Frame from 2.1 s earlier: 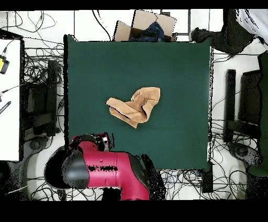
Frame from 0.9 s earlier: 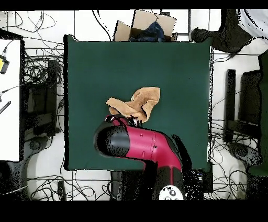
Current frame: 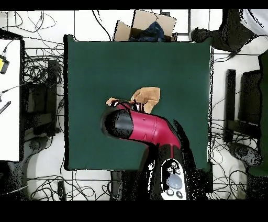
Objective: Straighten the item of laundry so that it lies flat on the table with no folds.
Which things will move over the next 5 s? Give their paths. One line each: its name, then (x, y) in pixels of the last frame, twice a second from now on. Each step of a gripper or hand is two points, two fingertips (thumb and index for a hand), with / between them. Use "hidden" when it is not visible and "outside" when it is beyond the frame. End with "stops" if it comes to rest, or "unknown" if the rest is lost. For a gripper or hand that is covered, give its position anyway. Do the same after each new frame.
purple bowl with pink rim: hidden hidden hidden hidden hidden hidden hidden hidden (266, 83) (260, 41) (252, 19)
human hand: outside outside outside outside outside outside outside outside (266, 67)/(260, 68) (261, 31)/(254, 32) outside
gripper: (125, 101)/(134, 102) (128, 92)/(137, 93) (133, 79)/(142, 80) (141, 75)/(150, 76) (146, 75)/(155, 76) (146, 82)/(155, 82) (147, 85)/(155, 86) (143, 94)/(152, 95) (133, 103)/(142, 104) (133, 111)/(141, 112) (136, 108)/(144, 109)

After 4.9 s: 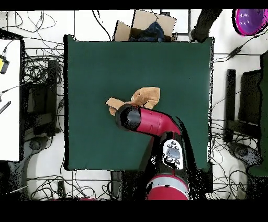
gripper: (135, 109)/(143, 110) (142, 105)/(150, 106) (143, 106)/(151, 107) (142, 109)/(150, 111) (142, 110)/(149, 111) (142, 110)/(150, 111) (144, 109)/(151, 111) (149, 111)/(150, 111) (150, 111)/(150, 111) (152, 114)/(152, 114) (153, 114)/(153, 114)

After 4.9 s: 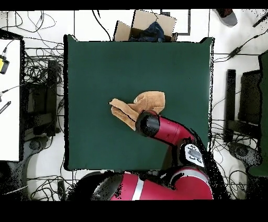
gripper: (153, 115)/(153, 115) (153, 113)/(153, 113) (149, 111)/(149, 111) (148, 102)/(156, 103) (159, 84)/(168, 85) (148, 84)/(157, 84) (125, 96)/(133, 96) (118, 105)/(126, 105) (123, 107)/(131, 108) (126, 107)/(135, 108) (132, 108)/(140, 109)

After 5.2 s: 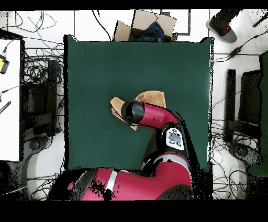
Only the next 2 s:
tan towel: (140, 109) (141, 108) (141, 108) (141, 108) (139, 114)

